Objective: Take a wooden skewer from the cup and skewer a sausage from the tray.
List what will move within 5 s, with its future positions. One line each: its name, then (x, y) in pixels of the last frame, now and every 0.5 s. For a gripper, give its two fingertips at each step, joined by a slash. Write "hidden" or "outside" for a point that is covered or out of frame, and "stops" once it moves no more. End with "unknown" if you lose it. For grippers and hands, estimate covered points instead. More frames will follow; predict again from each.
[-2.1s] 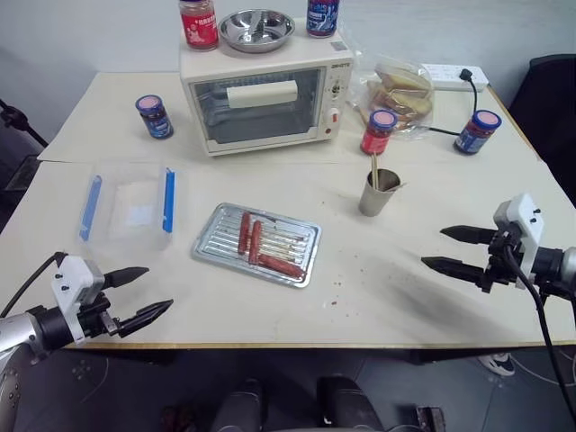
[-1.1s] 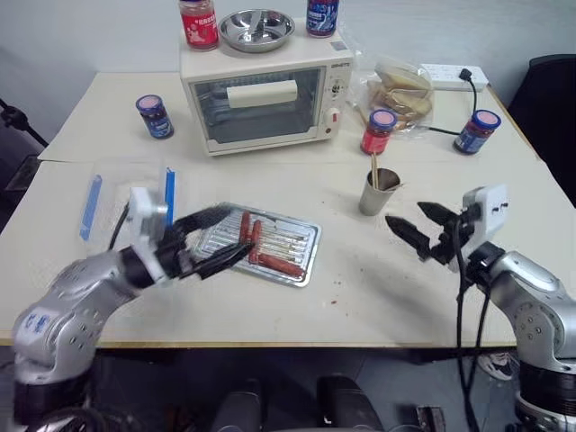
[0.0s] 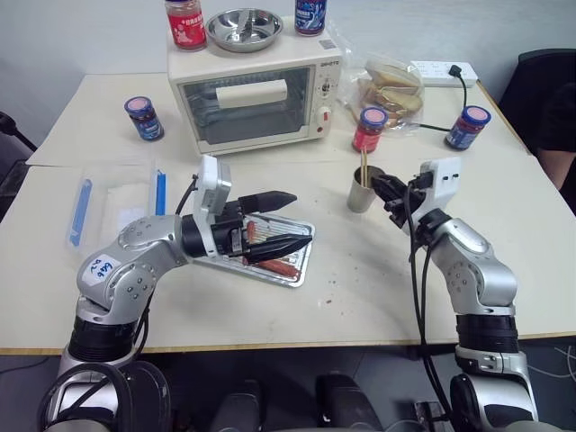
wooden skewer: (376, 190) (370, 180) (352, 178) (322, 187) (314, 187) (314, 186) (312, 186) (311, 185) (310, 183) (286, 187) (211, 226)
left gripper: (298, 197)/(313, 238) (297, 185)/(316, 224) (296, 178)/(314, 213) (296, 176)/(312, 206) (305, 182)/(314, 199) (314, 177)/(321, 191) (316, 174)/(323, 187) (316, 175)/(322, 187) (316, 175)/(320, 184) (288, 183)/(290, 188) (214, 221)/(215, 227)
right gripper: (371, 180)/(377, 175) (375, 166)/(379, 162) (371, 156)/(372, 150) (351, 163)/(349, 156) (346, 163)/(344, 156) (346, 162)/(344, 156) (345, 162)/(343, 155) (344, 161)/(342, 154) (343, 161)/(342, 152) (341, 173)/(344, 164) (317, 231)/(326, 223)

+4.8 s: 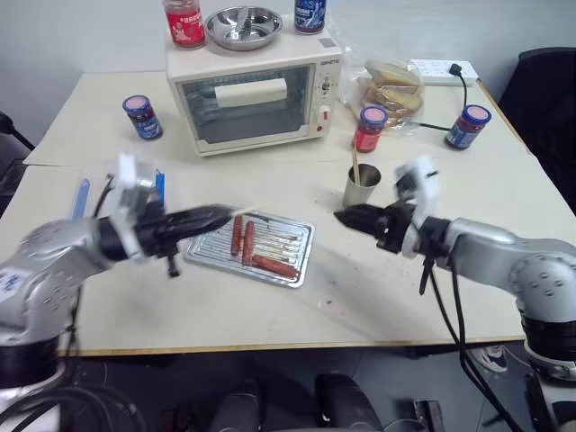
wooden skewer: (228, 215) (185, 244) (174, 243) (171, 231) (178, 228) (211, 234) (241, 255) (246, 255) stops
red sausage: (276, 266) (276, 266) (276, 266) (273, 265) (273, 264) (288, 262) (319, 269) (319, 269) (318, 268) (315, 266) (314, 264)
left gripper: (232, 210)/(233, 215) (186, 239)/(187, 245) (175, 239)/(177, 245) (172, 228)/(174, 234) (179, 223)/(181, 230) (206, 229)/(208, 236) (227, 248)/(226, 256) (230, 248)/(230, 256) stops
right gripper: (334, 213)/(344, 209) (293, 258)/(300, 243) (277, 272)/(284, 255) (275, 271)/(280, 259) (277, 269)/(281, 259) (293, 269)/(298, 259) (328, 278)/(332, 265) (328, 279)/(332, 265) (328, 279)/(332, 265) (326, 275)/(330, 262) (325, 273)/(329, 260)

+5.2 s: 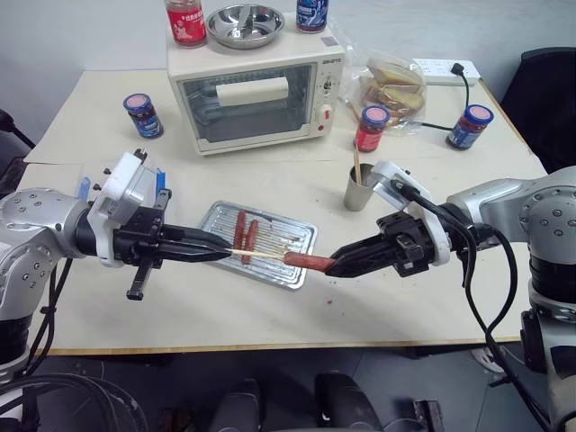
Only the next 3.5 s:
wooden skewer: (248, 253) (251, 254) (264, 256) (274, 255) (272, 257) (201, 218) (118, 192) (110, 209)
red sausage: (314, 263) (313, 262) (308, 262) (308, 260) (305, 260) (228, 209) (131, 177) (118, 197)
left gripper: (232, 246)/(232, 254) (235, 247)/(235, 255) (247, 249)/(247, 257) (259, 246)/(258, 255) (256, 250)/(256, 258) (186, 221)/(188, 226) (104, 195)/(110, 197) (94, 202)/(100, 203)
right gripper: (324, 273)/(328, 259) (323, 273)/(327, 258) (318, 271)/(323, 257) (316, 270)/(319, 255) (316, 268)/(316, 247) (318, 230)/(326, 201) (305, 209)/(319, 174) (298, 207)/(313, 174)

